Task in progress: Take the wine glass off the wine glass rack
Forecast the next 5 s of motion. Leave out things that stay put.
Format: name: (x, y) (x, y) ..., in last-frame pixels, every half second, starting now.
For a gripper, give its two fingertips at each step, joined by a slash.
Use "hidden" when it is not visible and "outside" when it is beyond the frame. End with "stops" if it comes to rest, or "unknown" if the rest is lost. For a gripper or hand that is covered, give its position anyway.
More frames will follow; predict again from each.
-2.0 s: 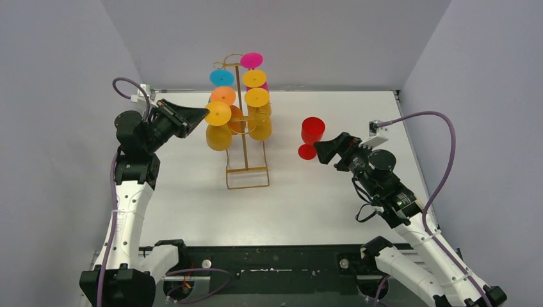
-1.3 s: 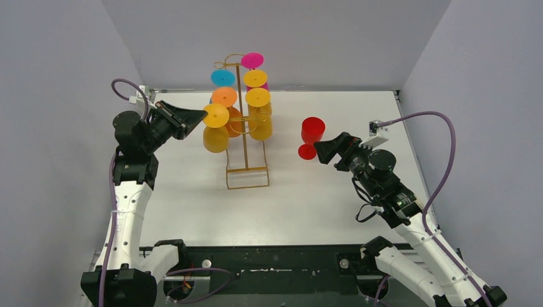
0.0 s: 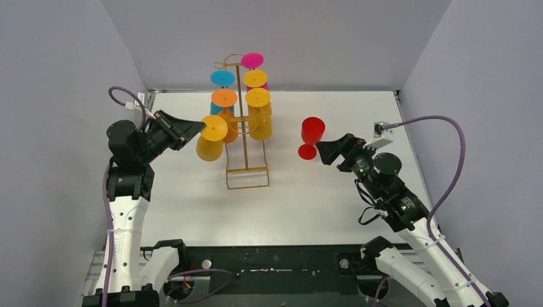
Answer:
yellow wine glass: (211, 140) (215, 152) (231, 168) (242, 170) (249, 167) (252, 161) (253, 162) (253, 163) (254, 168) (260, 181) (264, 191)
robot's left gripper: (203, 123)/(204, 123) (209, 139)/(209, 139) (225, 161)/(226, 161) (238, 169)/(238, 170) (239, 168)/(241, 172) (241, 177)/(243, 183) (252, 183)/(253, 187) (255, 182)/(255, 184) (256, 184)/(256, 185) (265, 210)/(265, 211) (265, 216)/(265, 217)
robot's right gripper: (318, 142)/(339, 147) (306, 145)/(324, 143) (277, 167)/(285, 158) (250, 186)/(254, 177) (254, 178)/(254, 177) (257, 174)/(258, 172) (257, 175)/(258, 174) (258, 177)/(258, 175) (258, 177)/(258, 176) (271, 167)/(282, 157) (302, 143)/(318, 142)

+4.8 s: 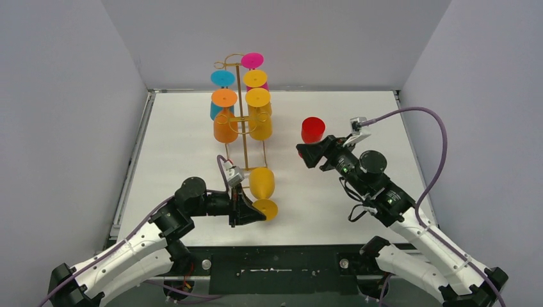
yellow wine glass: (263, 191) (266, 190) (273, 191) (272, 198) (272, 202) (273, 203) (273, 202) (274, 200) (288, 189) (310, 173) (335, 164)
robot's left gripper: (266, 215)/(266, 216) (263, 223)/(263, 225) (265, 228)/(264, 230) (260, 237)/(259, 239) (258, 240)/(257, 242) (258, 241)/(257, 242) (259, 236)/(257, 241) (262, 222)/(259, 240) (260, 213)/(259, 234) (254, 198)/(259, 222) (240, 182)/(255, 206)
robot's right gripper: (298, 145)/(314, 143) (294, 153)/(305, 152) (286, 170)/(287, 165) (277, 187)/(276, 182) (280, 189)/(278, 185) (280, 189)/(279, 187) (279, 188)/(278, 187) (279, 187)/(279, 185) (283, 188)/(283, 186) (305, 167)/(307, 166) (330, 158)/(333, 158)

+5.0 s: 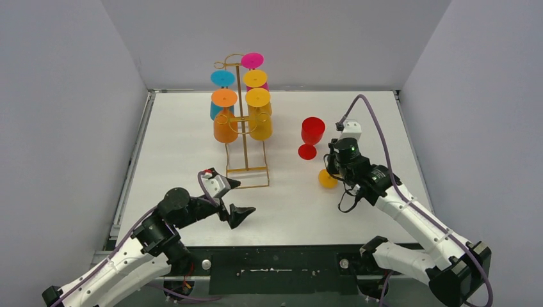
yellow wine glass: (335, 165) (336, 151) (335, 145) (334, 142) stops
robot's left gripper: (241, 183)/(255, 207) (217, 171)/(239, 187) (186, 171)/(214, 174) (183, 173)/(211, 174) (183, 173)/(211, 174) (185, 173)/(213, 175) (185, 173)/(213, 175) (185, 173)/(213, 174) (180, 150)/(212, 154) (157, 143)/(188, 138) (175, 116)/(197, 109)
robot's right gripper: (330, 158)/(332, 158) (332, 140)/(335, 140) (330, 135)/(333, 135) (326, 132)/(329, 132) (327, 132)/(330, 132) (328, 131)/(331, 130) (327, 130)/(332, 130) (324, 125)/(331, 125) (322, 128)/(330, 128) (324, 142)/(336, 144) (323, 143)/(340, 145)

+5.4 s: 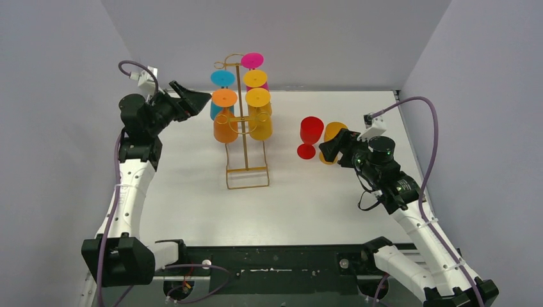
orange wine glass: (225, 118) (225, 118) (224, 118) (224, 118) (224, 116) (223, 115) (223, 112) (223, 110) (220, 109) (217, 106) (203, 106)
robot's left gripper: (195, 99)/(209, 94) (211, 96)/(223, 94) (216, 97)/(223, 95) (215, 96)/(221, 94) (214, 94)/(217, 93) (216, 95)/(218, 94) (216, 95)/(219, 94) (217, 94)/(218, 93) (211, 91)/(211, 90) (206, 90)/(206, 89) (195, 92)/(195, 91)

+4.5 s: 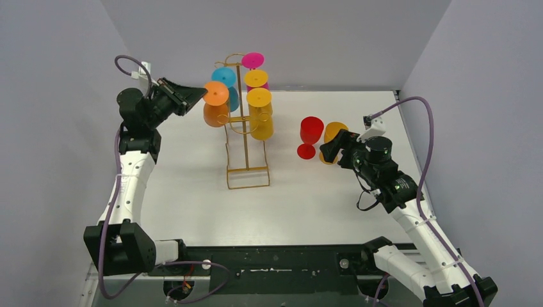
orange wine glass: (216, 105) (202, 106) (191, 134) (214, 159) (237, 172) (249, 172) (253, 169) (259, 167) (261, 167) (259, 169) (257, 172)
robot's left gripper: (205, 89)/(205, 89) (194, 93)/(195, 92) (184, 122)/(185, 122) (204, 153)/(205, 153) (232, 163)/(233, 163) (242, 167)/(243, 168) (245, 169)/(245, 169) (246, 176)/(249, 181) (254, 182)/(255, 185) (261, 183)/(261, 185) (262, 187)/(262, 188)
robot's right gripper: (322, 147)/(343, 151) (322, 147)/(343, 151) (316, 145)/(334, 145) (301, 148)/(312, 142) (272, 166)/(283, 156) (258, 176)/(263, 170) (259, 174)/(259, 172) (261, 171)/(262, 170) (265, 171)/(265, 170) (264, 173)/(265, 172) (270, 175)/(275, 167)

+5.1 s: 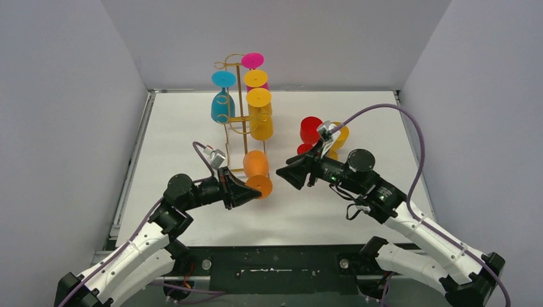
orange wine glass: (257, 172) (267, 182) (275, 192) (276, 199) (275, 205) (277, 205) (278, 203) (284, 186) (292, 173) (303, 166) (301, 158)
robot's left gripper: (261, 191)/(261, 192) (259, 206)/(259, 208) (262, 229)/(262, 230) (261, 236)/(260, 237) (258, 241)/(257, 243) (259, 241)/(258, 243) (260, 232)/(257, 242) (257, 206)/(257, 234) (226, 174)/(245, 197) (190, 166)/(217, 169) (176, 166)/(203, 163)
robot's right gripper: (277, 169)/(286, 160) (302, 151)/(315, 147) (292, 166)/(295, 159) (279, 193)/(277, 184) (283, 192)/(281, 186) (283, 194)/(283, 192) (285, 197)/(284, 195) (282, 188)/(282, 186) (304, 159)/(306, 158) (305, 158)/(308, 157) (297, 154)/(300, 154)

